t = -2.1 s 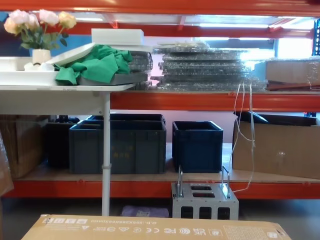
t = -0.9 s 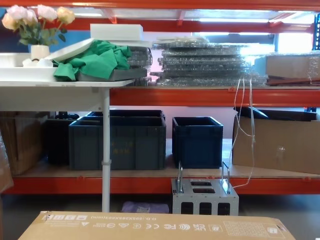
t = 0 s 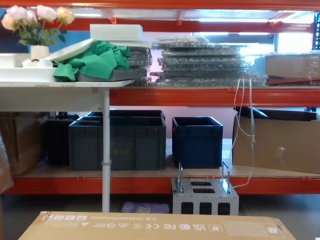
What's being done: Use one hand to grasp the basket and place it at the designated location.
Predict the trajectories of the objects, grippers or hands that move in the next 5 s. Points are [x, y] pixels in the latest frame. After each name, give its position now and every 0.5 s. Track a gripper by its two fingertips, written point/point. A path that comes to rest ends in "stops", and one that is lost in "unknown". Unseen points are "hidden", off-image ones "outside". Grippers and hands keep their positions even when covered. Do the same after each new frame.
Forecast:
clear plastic basket with brown handle: hidden hidden hidden hidden hidden [317, 106] [314, 122] [299, 150] [289, 156] [281, 163] [272, 173]

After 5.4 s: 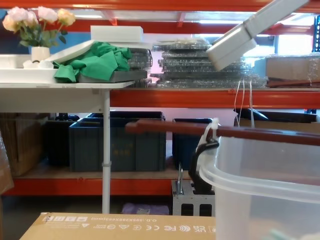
clear plastic basket with brown handle: [263, 182] [254, 187] [245, 192] [235, 197] [220, 199] [210, 203] [208, 212] [206, 220] [206, 226] [209, 229] [212, 231]
black two-finger gripper: outside outside outside [299, 207]/[302, 211] [282, 220]/[284, 224] [269, 230]/[271, 233] [265, 234]/[267, 236] [260, 238]/[263, 238] [257, 239]/[259, 239] [256, 239]/[258, 239] [254, 239]/[257, 239]

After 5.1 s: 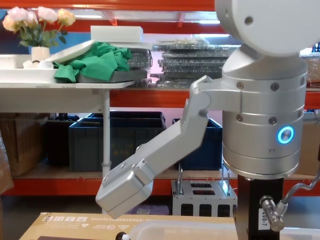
black two-finger gripper: [254, 239]/[257, 239] [253, 239]/[255, 239] [253, 239]/[259, 239] [252, 239]/[261, 239] [250, 239]/[261, 239] [251, 239]/[262, 239] [252, 239]/[264, 239] [251, 222]/[264, 239] [252, 207]/[265, 236] [254, 194]/[266, 231] [256, 181]/[267, 226]

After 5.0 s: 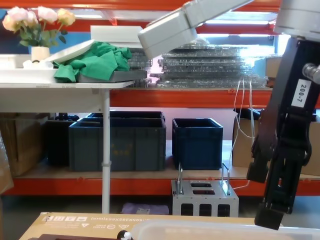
black two-finger gripper: [256, 181]/[267, 226] [255, 190]/[267, 236] [252, 205]/[268, 239] [251, 213]/[267, 239] [253, 227]/[272, 239] [258, 232]/[276, 239] [263, 236]/[281, 239] [268, 239]/[285, 239] [267, 239]/[282, 239] [265, 239]/[274, 239] [266, 239]/[269, 239]

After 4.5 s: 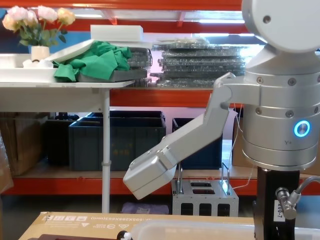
clear plastic basket with brown handle: [210, 231] [210, 231] [207, 229] [208, 224] [221, 209] [233, 194] [248, 180] [268, 166] [287, 151] [301, 142] [318, 100]
black two-finger gripper: [265, 239]/[274, 239] [266, 239]/[269, 239] [268, 239]/[271, 239] [271, 239]/[273, 239] [274, 232]/[276, 234] [287, 200]/[289, 203] [302, 175]/[304, 178] outside outside outside outside

